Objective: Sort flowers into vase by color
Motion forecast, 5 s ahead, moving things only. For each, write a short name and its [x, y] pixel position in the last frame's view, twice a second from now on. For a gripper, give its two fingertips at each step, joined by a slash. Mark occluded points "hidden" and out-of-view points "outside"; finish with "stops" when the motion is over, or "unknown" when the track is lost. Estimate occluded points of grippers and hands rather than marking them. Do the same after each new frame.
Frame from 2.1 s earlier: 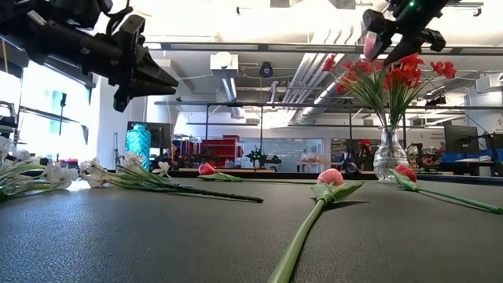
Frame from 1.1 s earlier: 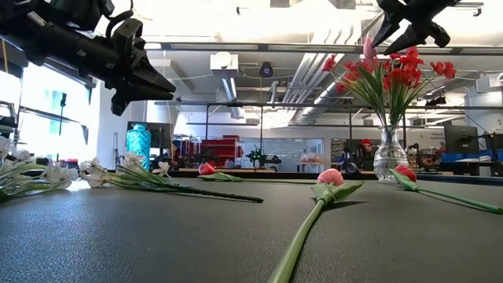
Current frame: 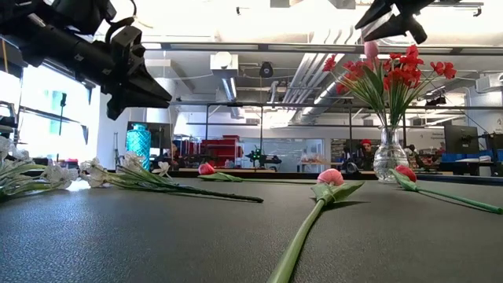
left gripper: [168, 106]/[172, 97] [168, 106]/[172, 97] [168, 106]/[172, 97] [163, 109]/[167, 101] [159, 113]/[162, 105] [154, 116]/[158, 108] [151, 118]/[155, 110] [147, 120]/[152, 112] [146, 120]/[151, 112] [145, 121]/[150, 113] [149, 114]/[152, 106]
right gripper: [354, 28]/[364, 40] [351, 17]/[357, 31] [343, 0]/[345, 9] [322, 9]/[323, 23] [300, 18]/[301, 36] [277, 43]/[280, 62] [253, 93]/[260, 104] [229, 144]/[239, 146] [244, 159]/[256, 160] [260, 167]/[272, 168] [261, 141]/[277, 146]

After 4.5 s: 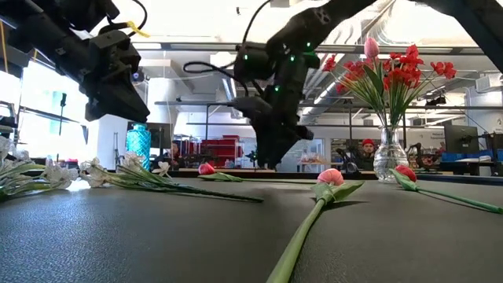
pink tulip: [314, 214] [314, 214] [314, 214] [314, 214] [314, 214] [314, 214] [314, 214] [314, 214] [314, 214] [316, 214] [352, 209]
left gripper: [145, 121]/[150, 113] [149, 114]/[152, 106] [153, 97]/[154, 87] [160, 68]/[157, 57] [161, 56]/[157, 45] [151, 38]/[145, 25] [137, 23]/[131, 11] [132, 32]/[126, 19] [134, 34]/[129, 22] [137, 37]/[131, 25] [135, 44]/[131, 33]
right gripper: [260, 167]/[272, 168] [261, 141]/[277, 146] [268, 117]/[288, 126] [290, 104]/[318, 114] [304, 111]/[338, 121] [298, 140]/[340, 148] [298, 170]/[349, 175] [312, 185]/[353, 188] [314, 184]/[350, 184] [314, 187]/[345, 189] [319, 190]/[333, 190]

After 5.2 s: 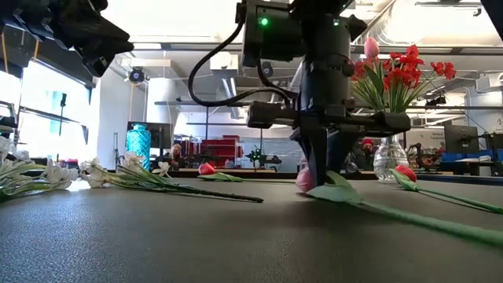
pink tulip: [376, 206] [365, 163] [340, 108] [340, 88] [353, 63] [366, 53] [375, 73] [374, 83] [378, 89] [380, 93] [379, 95]
left gripper: [134, 48]/[130, 37] [137, 50]/[134, 39] [150, 59]/[150, 50] [161, 54]/[162, 45] [167, 54]/[168, 45] stops
right gripper: [319, 189]/[327, 189] [307, 109]/[317, 108] [307, 65]/[314, 65] [316, 42]/[322, 41] [339, 11]/[344, 11] [356, 3]/[360, 3] [360, 18]/[365, 18] [358, 35]/[363, 36] [369, 45]/[374, 46] [377, 50]/[382, 51] [379, 52]/[385, 54]

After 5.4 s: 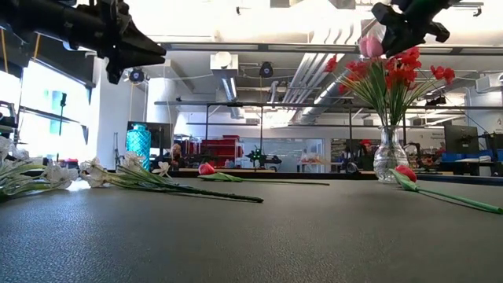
white flower bunch: [151, 179] [151, 179] [151, 179] [151, 179] [151, 179] [151, 179] [151, 179] [151, 179] [155, 180] [161, 180] [167, 180]
left gripper: [165, 61]/[166, 52] [156, 64]/[160, 57] [169, 74]/[176, 64] [170, 94]/[182, 83] [162, 108]/[179, 98] [174, 123]/[194, 112] [160, 151]/[184, 139] [136, 165]/[161, 155] [142, 173]/[167, 164] [157, 180]/[180, 172] [165, 186]/[186, 178]
right gripper: [380, 53]/[387, 57] [383, 17]/[389, 24] outside outside outside outside outside outside outside [358, 0]/[358, 3] [358, 0]/[358, 3]

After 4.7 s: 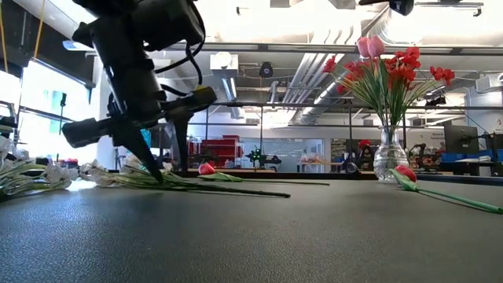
white flower bunch: [163, 180] [170, 180] [171, 180] [193, 172] [203, 120] [187, 75] [166, 53] [177, 48] [163, 38] [156, 42] [151, 50]
left gripper: [163, 183]/[186, 175] [166, 188]/[186, 180] [166, 189]/[182, 184] [184, 173]/[192, 170] [191, 117]/[196, 116] [177, 75]/[181, 74] [159, 58]/[162, 56] [170, 55]/[173, 53] [155, 44]/[158, 42] [147, 50]/[150, 48] [143, 60]/[146, 58]
right gripper: [358, 0]/[358, 3] [358, 0]/[358, 2] [358, 0]/[359, 2] outside outside outside [339, 0]/[339, 6] [338, 0]/[339, 6] [339, 0]/[340, 11] [336, 0]/[339, 13] [332, 0]/[338, 13]

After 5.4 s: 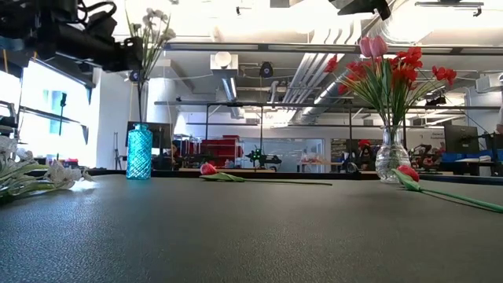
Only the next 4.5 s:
white flower bunch: [147, 57] [145, 81] [143, 96] [141, 98] stops
left gripper: [139, 68]/[142, 66] [135, 88]/[142, 84] [131, 94]/[141, 88] [127, 80]/[138, 74] [132, 83]/[143, 75] [108, 62]/[117, 56] [79, 90]/[86, 84] [49, 130]/[53, 124] [47, 174]/[52, 165] [46, 200]/[52, 190]
right gripper: [329, 0]/[337, 14] [328, 0]/[336, 13] [330, 3]/[336, 14] [338, 11]/[338, 16] [339, 11]/[337, 14] outside outside outside outside [354, 0]/[354, 1]

